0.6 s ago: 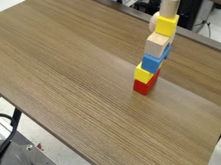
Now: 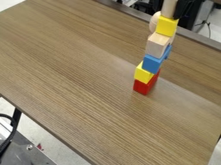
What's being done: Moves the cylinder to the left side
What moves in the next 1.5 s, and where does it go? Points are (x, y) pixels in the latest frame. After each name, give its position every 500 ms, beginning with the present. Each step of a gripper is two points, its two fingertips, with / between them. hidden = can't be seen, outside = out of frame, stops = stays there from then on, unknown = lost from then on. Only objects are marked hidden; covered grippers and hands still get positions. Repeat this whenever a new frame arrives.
wooden cylinder: (170, 6) hidden (102, 13) (93, 26)
black robot gripper: (156, 11)/(175, 19) outside (92, 19)/(109, 22) (85, 32)/(101, 34)

